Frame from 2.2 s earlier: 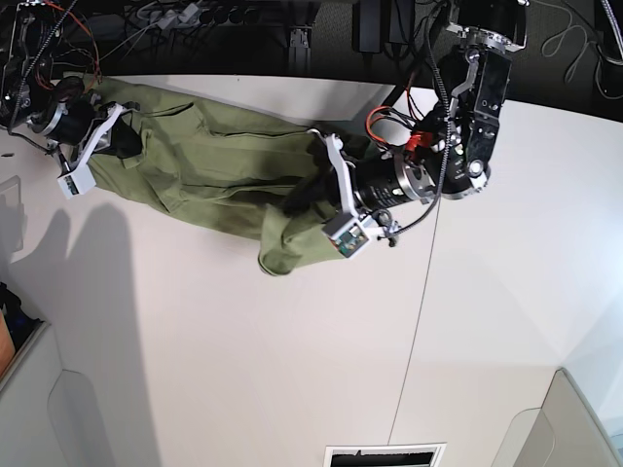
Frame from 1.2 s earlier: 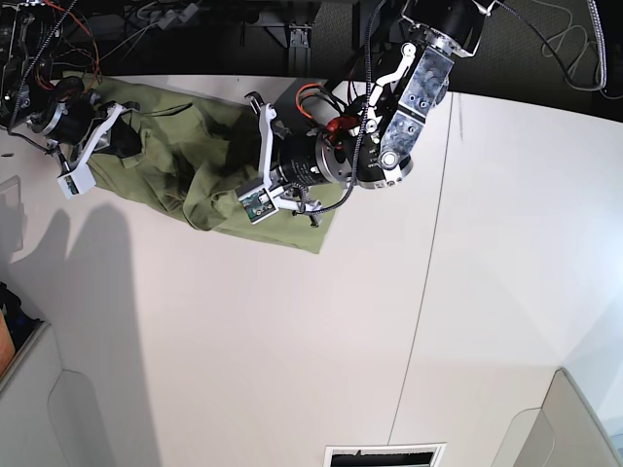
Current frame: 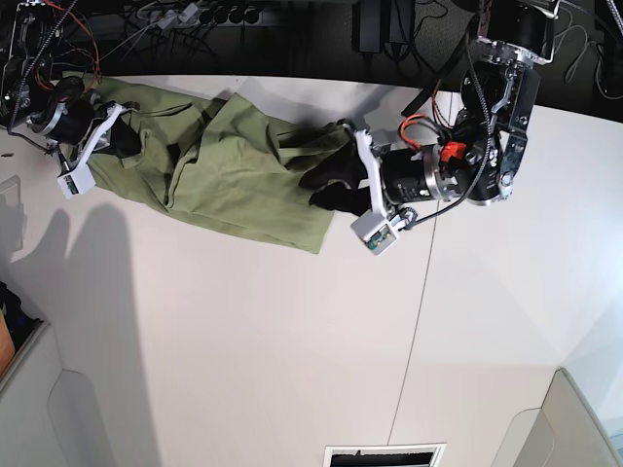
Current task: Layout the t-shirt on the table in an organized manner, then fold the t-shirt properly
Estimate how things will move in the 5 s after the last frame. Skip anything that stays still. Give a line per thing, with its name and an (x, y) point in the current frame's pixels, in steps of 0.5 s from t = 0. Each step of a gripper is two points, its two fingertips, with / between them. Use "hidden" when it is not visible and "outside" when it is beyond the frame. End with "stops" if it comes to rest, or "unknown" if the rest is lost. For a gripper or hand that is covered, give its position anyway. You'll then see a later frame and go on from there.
olive green t-shirt: (219, 164) (219, 164) (216, 165) (209, 166) (207, 166) (207, 178) (206, 182) (205, 180) stops
robot's left gripper: (303, 203)/(290, 183) (362, 173)/(351, 153) (324, 137)/(318, 116) (293, 173)/(286, 150) (280, 182)/(273, 162) (305, 222)/(293, 204) (296, 236)/(284, 215) (263, 230)/(249, 213) (258, 208)/(245, 191) (257, 202)/(244, 186) (258, 202)/(245, 185)
robot's right gripper: (135, 161)/(134, 161) (134, 163)/(134, 163) (134, 163)/(134, 163) (134, 161)/(134, 161) (135, 162)/(135, 162) (135, 163)/(135, 163) (135, 164)/(135, 164) (136, 164)/(136, 165) (104, 198)/(104, 198) (72, 124)/(45, 125) (97, 125)/(76, 118)

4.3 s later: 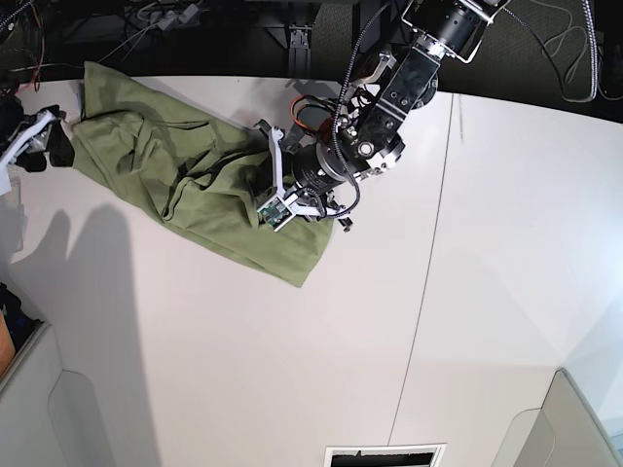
olive green t-shirt: (200, 177) (200, 178) (201, 178) (199, 177) (190, 178) (201, 182) (210, 183) (213, 182) (221, 183) (235, 185) (236, 181)
robot's left gripper: (257, 203)/(244, 187) (258, 201)/(245, 185) (258, 201)/(245, 185) (257, 201)/(244, 184) (211, 165)/(200, 147) (206, 162)/(195, 144) (190, 173)/(179, 154) (275, 234)/(259, 216) (298, 181)/(284, 167) (290, 181)/(275, 168) (298, 185)/(283, 173)
robot's right gripper: (66, 173)/(42, 176) (78, 116)/(55, 112) (117, 147)/(98, 139) (127, 155)/(125, 154) (105, 176)/(103, 175) (182, 205)/(180, 205) (175, 209)/(172, 210) (171, 213)/(168, 213) (178, 213)/(175, 214) (258, 186)/(236, 198) (292, 196)/(268, 213)

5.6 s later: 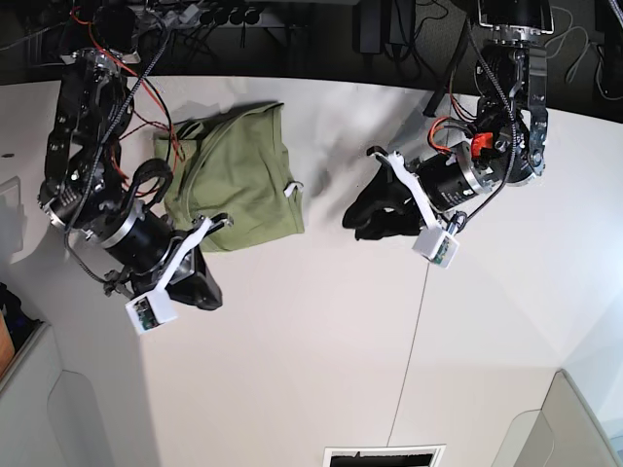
olive green t-shirt: (235, 179) (235, 179) (233, 173) (255, 175) (276, 176) stops
robot's left gripper: (347, 233)/(332, 220) (206, 181)/(193, 163) (252, 171)/(240, 158) (294, 226)/(282, 212) (304, 207)/(293, 190) (318, 167)/(307, 153) (321, 188)/(309, 171) (370, 68)/(361, 48) (408, 11)/outside outside outside
robot's right gripper: (209, 312)/(209, 312) (225, 272)/(225, 272) (200, 227)/(200, 227) (229, 176)/(229, 176) (225, 221)/(225, 221) (266, 167)/(266, 167) (268, 196)/(268, 197) (202, 123)/(202, 123) (185, 28)/(185, 28) outside (217, 2)/(217, 2)

